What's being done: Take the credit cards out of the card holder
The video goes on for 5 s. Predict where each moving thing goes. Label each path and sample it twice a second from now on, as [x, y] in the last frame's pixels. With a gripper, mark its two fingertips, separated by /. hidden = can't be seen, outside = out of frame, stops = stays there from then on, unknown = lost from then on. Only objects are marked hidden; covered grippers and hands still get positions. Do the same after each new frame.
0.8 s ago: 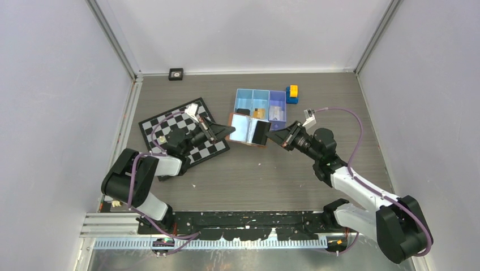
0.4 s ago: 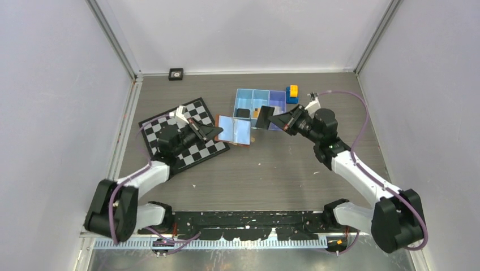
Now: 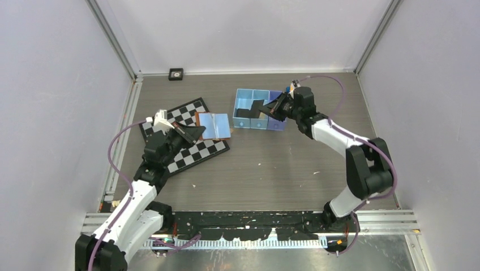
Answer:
brown card holder with light blue sleeves: [213, 126] [206, 126] [207, 127] [217, 132] [227, 140] [234, 152] [239, 159] [243, 160] [240, 159] stops
black credit card: [257, 109] [246, 107] [243, 113] stops
robot's left gripper: [203, 127]/[203, 127] [196, 128]/[196, 127] [197, 129]/[198, 128] [205, 130]/[205, 130] [221, 140]/[222, 140] [229, 149]/[230, 149] [238, 152]/[241, 154] [237, 154]/[245, 159] [243, 164]/[244, 165] [242, 164]/[247, 166] [214, 145]/[235, 149]
robot's right gripper: [261, 109]/[261, 109] [250, 106]/[250, 106] [245, 107]/[249, 110] [256, 111]/[266, 117] [264, 131]/[272, 136] [264, 131]/[271, 135] [264, 130]/[271, 134] [265, 129]/[272, 133] [265, 129]/[272, 133] [266, 128]/[273, 132] [283, 124]/[295, 128]

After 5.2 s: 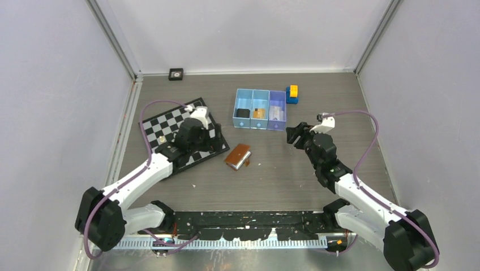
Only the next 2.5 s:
robot's left gripper: [202, 140]/[223, 141] [171, 141]/[193, 141] [167, 141]/[187, 140] [167, 133]/[186, 131] stops
robot's right gripper: [288, 128]/[300, 130] [310, 126]/[325, 128] [316, 132]/[330, 135] [317, 128]/[336, 134] stops

